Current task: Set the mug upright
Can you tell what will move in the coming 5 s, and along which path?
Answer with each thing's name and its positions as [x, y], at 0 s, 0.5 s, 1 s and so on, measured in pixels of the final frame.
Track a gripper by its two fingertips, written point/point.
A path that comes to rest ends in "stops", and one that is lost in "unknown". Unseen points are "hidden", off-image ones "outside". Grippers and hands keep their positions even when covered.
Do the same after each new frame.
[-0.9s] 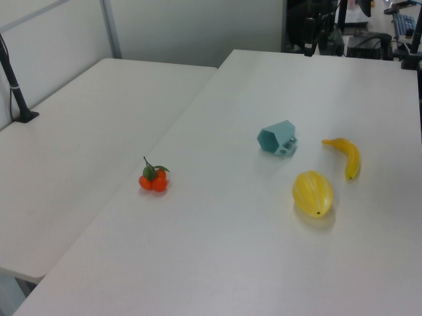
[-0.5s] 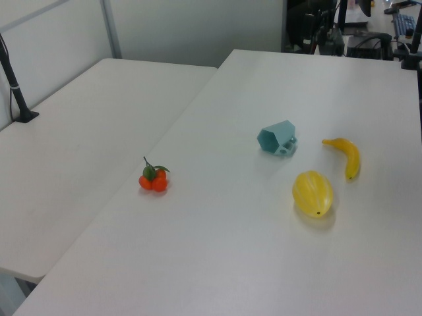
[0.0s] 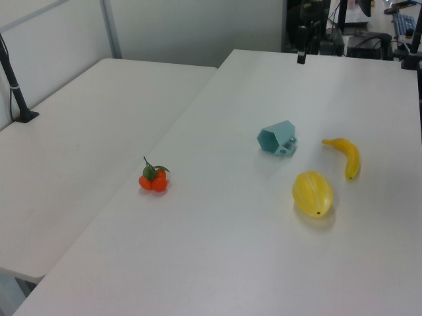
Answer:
teal hexagonal mug: [277, 138] [277, 138] [277, 138] [277, 138] [277, 138] [280, 138] [281, 135] [262, 122] [249, 121] [250, 125] [253, 126]
gripper: [317, 57]/[305, 65] [299, 86]/[287, 102] [288, 104]/[276, 126] [282, 108]/[271, 132] [281, 113]/[272, 137] [278, 123]/[274, 136] [275, 123]/[274, 127] [263, 104]/[262, 105] [251, 102]/[251, 102] [256, 111]/[253, 113] [274, 100]/[256, 107]

